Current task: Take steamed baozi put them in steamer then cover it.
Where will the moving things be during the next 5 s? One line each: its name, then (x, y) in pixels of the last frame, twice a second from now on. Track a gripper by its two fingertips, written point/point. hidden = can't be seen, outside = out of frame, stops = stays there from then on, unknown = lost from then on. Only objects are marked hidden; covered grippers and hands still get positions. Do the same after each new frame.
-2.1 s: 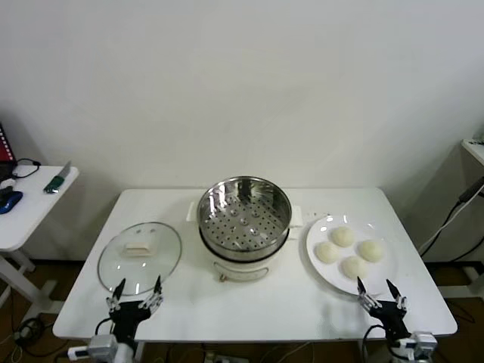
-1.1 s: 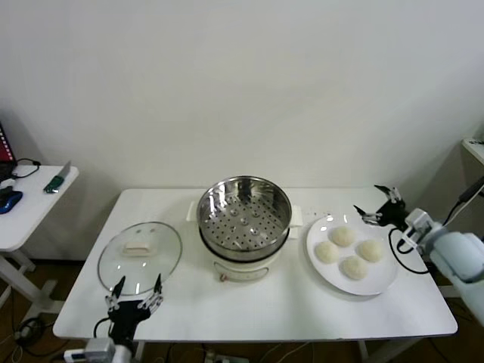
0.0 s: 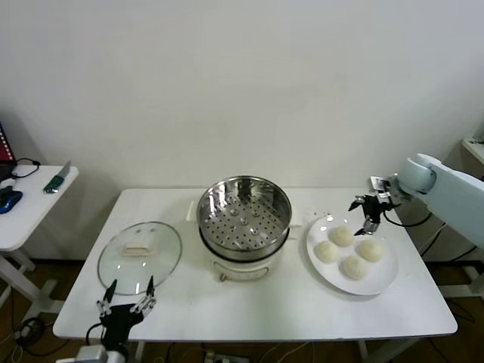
white baozi: (343, 236) (343, 236) (343, 236) (343, 233) (339, 218) (322, 180) (291, 188) (260, 195) (247, 199) stops
robot's right gripper: (351, 212)/(356, 236) (346, 219)/(352, 242) (344, 223)/(350, 245) (342, 225)/(347, 244) (342, 208)/(349, 227) (310, 169)/(325, 187) (260, 184)/(283, 196) (242, 193)/(265, 201) (239, 194)/(260, 203) (237, 194)/(261, 204) (258, 177)/(281, 193)

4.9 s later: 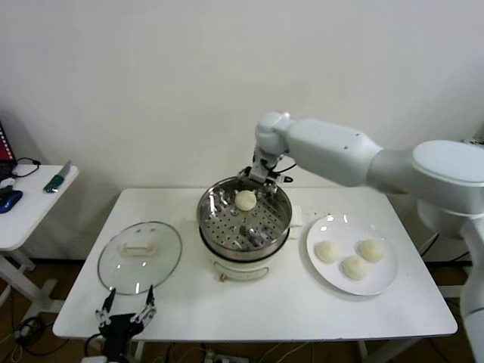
white baozi: (327, 252) (327, 252) (327, 252) (327, 252) (327, 252) (322, 239) (315, 217) (308, 195) (282, 193) (243, 204) (223, 214)
robot's left gripper: (114, 287)/(150, 283) (114, 284)/(151, 281) (113, 286)/(149, 282) (113, 287)/(150, 284) (114, 286)/(150, 283) (115, 286)/(151, 283) (115, 285)/(151, 281) (118, 282)/(154, 278) (119, 276)/(155, 273) stops
robot's right gripper: (246, 184)/(270, 197) (310, 181)/(326, 205) (342, 222)/(351, 248) (337, 240)/(343, 265) (329, 237)/(334, 261) (327, 242)/(331, 261) (329, 234)/(334, 252) (321, 191)/(327, 210) (265, 177)/(272, 198) (231, 196)/(239, 216) (224, 204)/(232, 223)

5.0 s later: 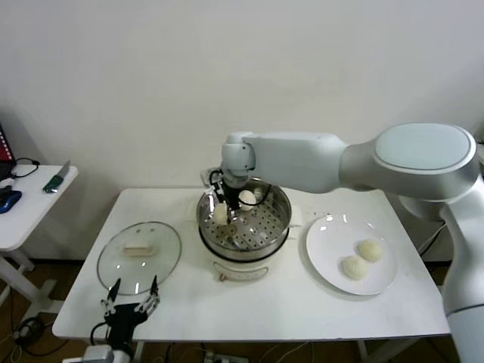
white baozi: (354, 267) (354, 267) (354, 267) (354, 267) (354, 267) (354, 267) (353, 267) (353, 266) (352, 262) (340, 231) (307, 203)
robot's right gripper: (224, 204)/(232, 223) (220, 207)/(227, 228) (222, 202)/(231, 226) (269, 181)/(279, 206) (333, 207)/(342, 234) (358, 239)/(368, 266) (358, 252)/(367, 278) (354, 254)/(362, 280) (353, 257)/(360, 278) (343, 225)/(353, 246) (287, 181)/(304, 200)

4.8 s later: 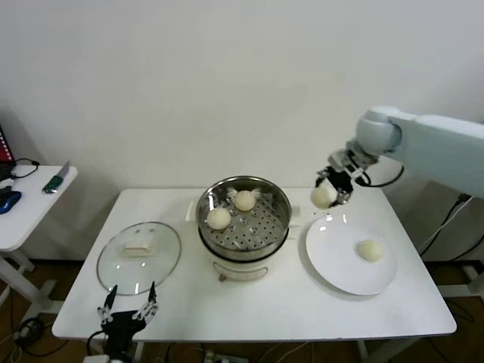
white baozi: (324, 196) (281, 214) (247, 230) (244, 235) (242, 238) stops
white baozi: (371, 250) (371, 250) (371, 250) (371, 250) (371, 250) (371, 250) (371, 250) (371, 250) (371, 250) (371, 247) (365, 228)
robot's left gripper: (115, 284)/(151, 280) (110, 285)/(147, 281) (108, 285)/(145, 280) (107, 285)/(144, 280) (108, 284)/(145, 279) (110, 283)/(147, 279) (108, 288)/(145, 283) (107, 292)/(144, 288) (105, 293)/(143, 289) (106, 292)/(144, 288) (110, 290)/(148, 286)
robot's right gripper: (317, 188)/(331, 208) (250, 198)/(272, 213) (237, 229)/(261, 237) (233, 237)/(258, 245) (233, 224)/(261, 234) (292, 195)/(313, 217) (354, 209)/(366, 235) (370, 228)/(380, 252) (370, 236)/(379, 261) (371, 240)/(379, 260) (369, 225)/(377, 246)

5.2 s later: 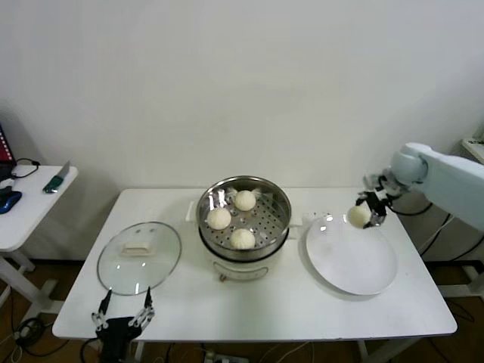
white baozi: (360, 216) (310, 189) (270, 199) (267, 217) stops
robot's left gripper: (110, 289)/(148, 285) (107, 287)/(145, 283) (104, 287)/(142, 282) (106, 286)/(144, 282) (106, 286)/(144, 282) (106, 285)/(144, 281) (109, 287)/(147, 283) (109, 286)/(147, 283) (107, 284)/(145, 283) (105, 282)/(143, 283) (98, 266)/(133, 276)
robot's right gripper: (359, 208)/(367, 229) (307, 177)/(315, 199) (269, 192)/(278, 214) (268, 210)/(276, 231) (268, 207)/(277, 231) (265, 193)/(272, 218) (264, 148)/(255, 173) (323, 138)/(301, 155) (383, 174)/(355, 182) (412, 235)/(379, 237) (410, 268)/(377, 267)

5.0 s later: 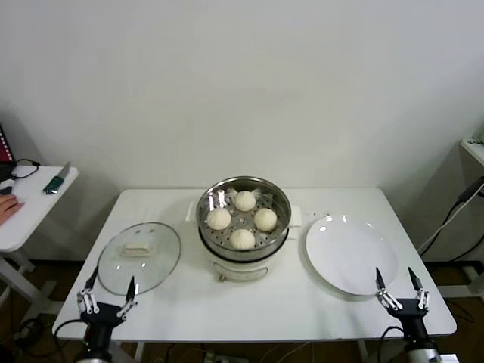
glass lid with white handle: (139, 258) (139, 258) (139, 258) (139, 258) (139, 258) (139, 258) (137, 257) (132, 246) (120, 216) (163, 203) (201, 209)
robot's left gripper: (98, 266)/(133, 276) (108, 254)/(129, 267) (116, 249)/(128, 263) (122, 244)/(130, 260) (128, 233)/(135, 249) (128, 230)/(134, 243) (131, 234)/(133, 238) (126, 225)/(126, 227) (106, 194)/(107, 196) (148, 178)/(149, 180) (202, 181)/(203, 183)
robot's right gripper: (410, 268)/(377, 267) (400, 279)/(368, 278) (400, 282)/(368, 281) (400, 285)/(368, 283) (402, 288)/(369, 285) (403, 288)/(370, 285) (405, 283)/(372, 280) (407, 279)/(374, 276) (404, 279)/(371, 276) (400, 277)/(367, 274) (402, 275)/(368, 273)

